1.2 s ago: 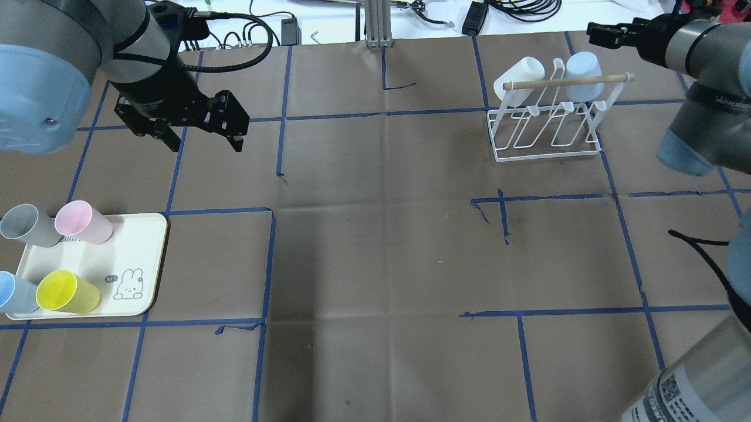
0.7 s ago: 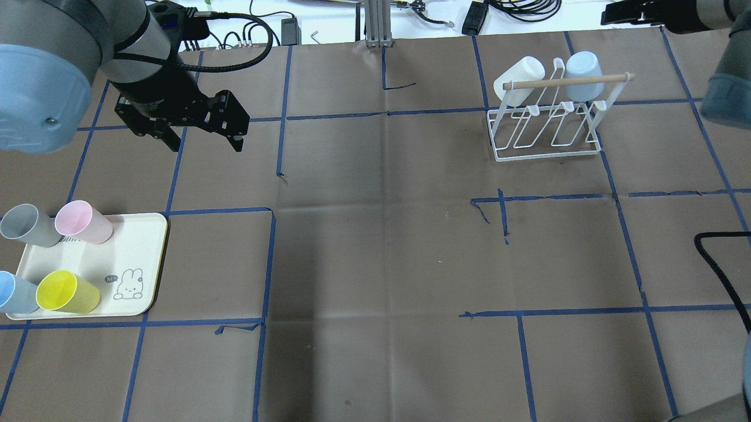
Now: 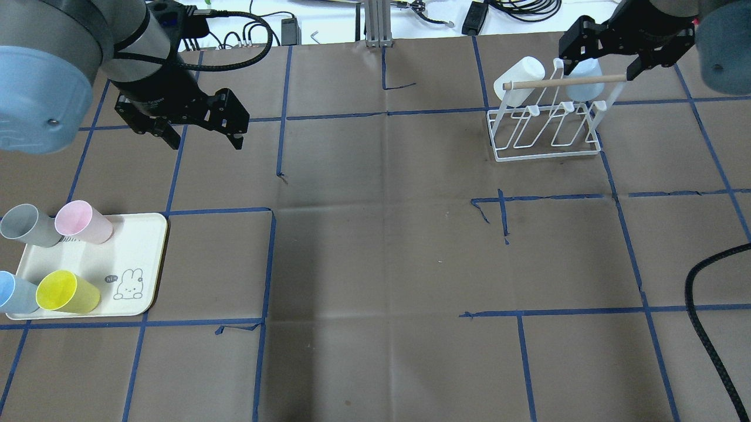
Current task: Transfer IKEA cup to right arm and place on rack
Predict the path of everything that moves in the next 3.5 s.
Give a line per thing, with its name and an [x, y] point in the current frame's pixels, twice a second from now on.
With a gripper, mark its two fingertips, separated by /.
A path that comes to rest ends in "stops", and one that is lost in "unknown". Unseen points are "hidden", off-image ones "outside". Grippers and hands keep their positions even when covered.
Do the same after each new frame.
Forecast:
robot's right gripper: [566, 71]/[623, 76] [540, 134]/[604, 138] [511, 155]/[573, 159] [500, 151]/[562, 152] stops

